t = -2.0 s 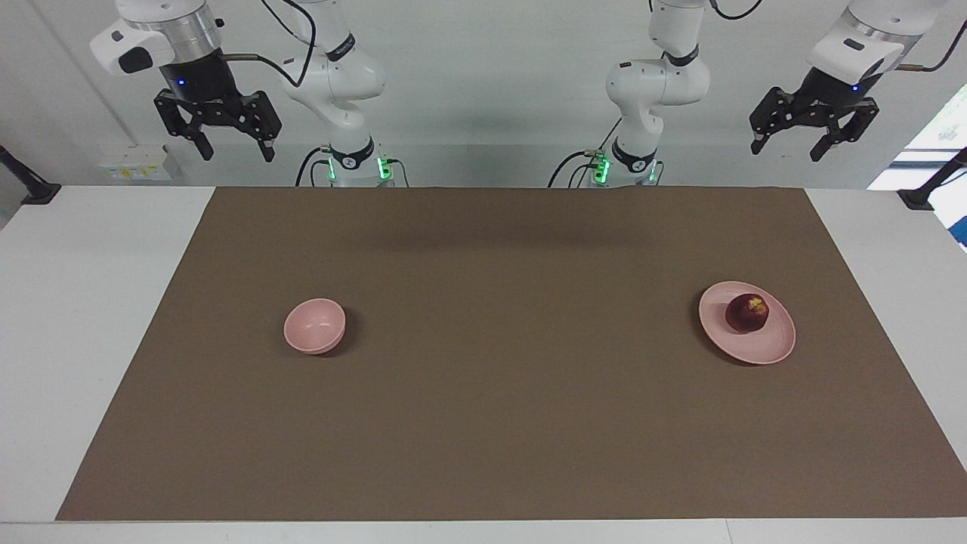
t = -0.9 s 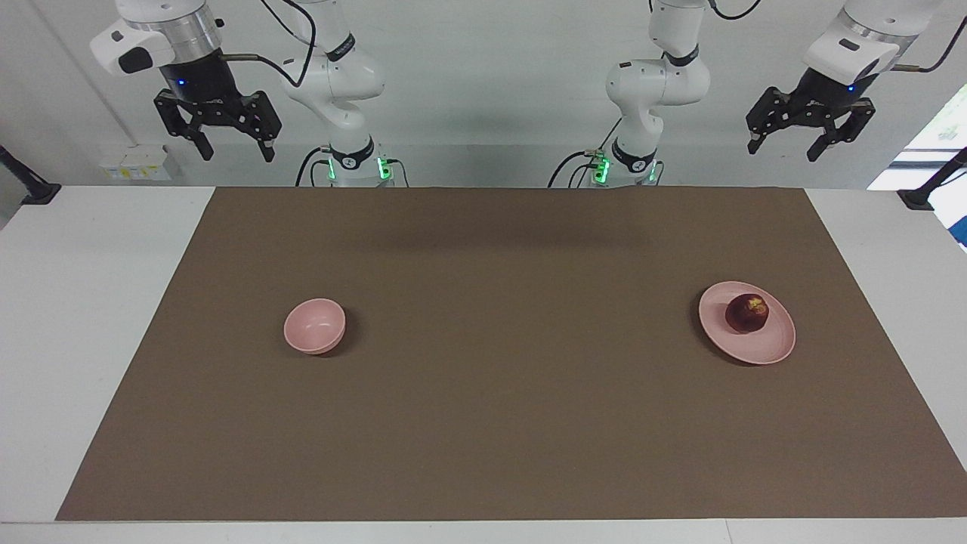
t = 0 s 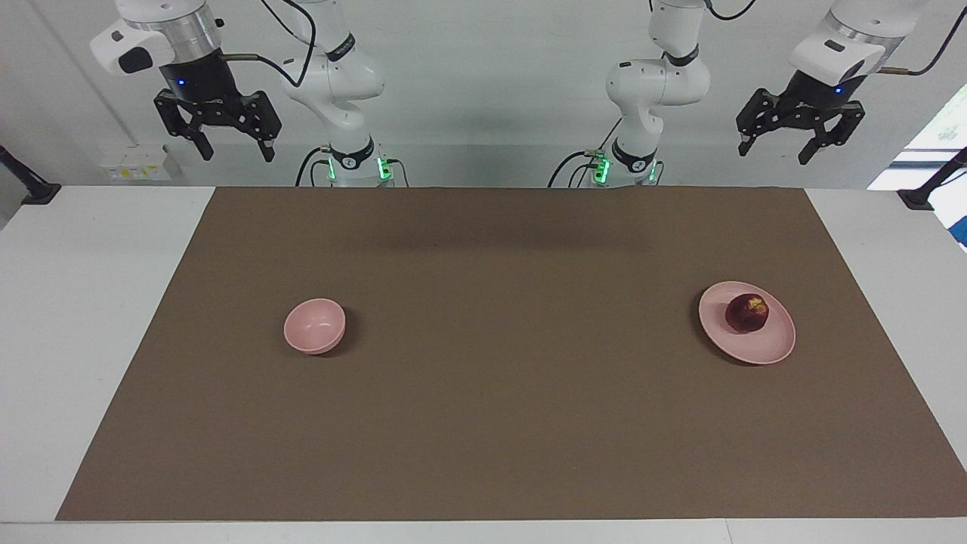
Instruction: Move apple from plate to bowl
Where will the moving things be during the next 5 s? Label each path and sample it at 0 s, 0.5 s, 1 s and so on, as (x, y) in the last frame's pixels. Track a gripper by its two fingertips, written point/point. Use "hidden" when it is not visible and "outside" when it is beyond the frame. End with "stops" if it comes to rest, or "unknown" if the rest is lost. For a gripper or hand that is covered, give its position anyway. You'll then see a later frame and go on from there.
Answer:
dark red apple: (746, 313) (746, 313) (746, 313) (746, 313) (746, 313) (748, 317) (742, 307) (654, 288) (571, 265) (512, 244) (460, 221)
robot's left gripper: (745, 152)/(801, 160) (748, 212)/(802, 217) (745, 262)/(791, 265) (739, 305)/(781, 306) (728, 311)/(769, 312) (736, 318)/(765, 318) (732, 306)/(764, 308) (651, 287)/(681, 290) (556, 261)/(584, 266) (488, 235)/(516, 242) (445, 210)/(473, 223)
robot's right gripper: (211, 156)/(268, 158) (211, 156)/(268, 158) (211, 156)/(268, 158) (211, 156)/(268, 158) (209, 156)/(266, 158) (209, 156)/(265, 159) (241, 173)/(289, 180) (318, 189)/(361, 199) (358, 179)/(390, 196) (383, 179)/(403, 204) (396, 185)/(409, 217)

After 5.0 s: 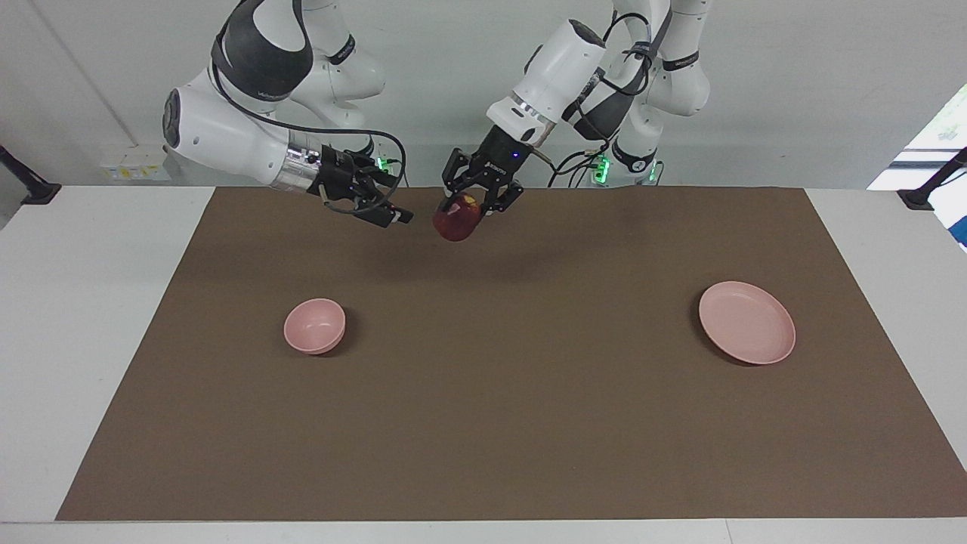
dark red apple: (456, 219) (443, 208) (437, 204) (438, 202) (438, 201) (438, 202) (438, 201) (428, 204) (401, 213) (361, 230) (319, 271)
robot's left gripper: (444, 209)/(472, 222) (430, 198)/(458, 214) (424, 192)/(452, 209) (424, 192)/(451, 209) (423, 192)/(450, 208) (422, 192)/(450, 208) (422, 192)/(449, 208) (420, 185)/(459, 208) (447, 208)/(486, 223) (547, 251)/(585, 258) (630, 260)/(675, 265)
robot's right gripper: (397, 185)/(410, 217) (402, 189)/(411, 223) (414, 188)/(422, 221) (429, 185)/(439, 217) (434, 186)/(445, 217) (434, 190)/(445, 215) (433, 191)/(445, 214) (424, 194)/(438, 215) (395, 203)/(415, 220) (351, 221)/(380, 230) (304, 267)/(339, 270)

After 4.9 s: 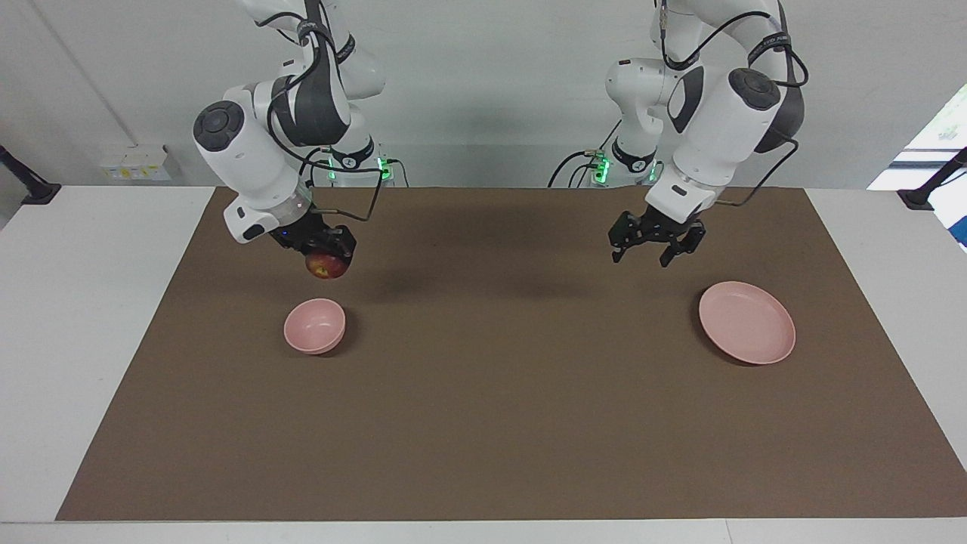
dark red apple: (326, 260) (311, 293) (310, 314) (312, 322) stops
robot's left gripper: (616, 260)/(660, 264) (676, 240)/(727, 245) (730, 184)/(785, 189) (743, 172)/(798, 175) (759, 172)/(814, 172) stops
robot's right gripper: (313, 256)/(347, 260) (295, 305)/(331, 306) (294, 312)/(329, 312) (297, 320)/(332, 320) (299, 323)/(334, 324) (300, 324)/(334, 325) (296, 324)/(337, 324) (287, 319)/(330, 319) (248, 258)/(299, 258) (207, 188)/(263, 191) (202, 173)/(259, 176)

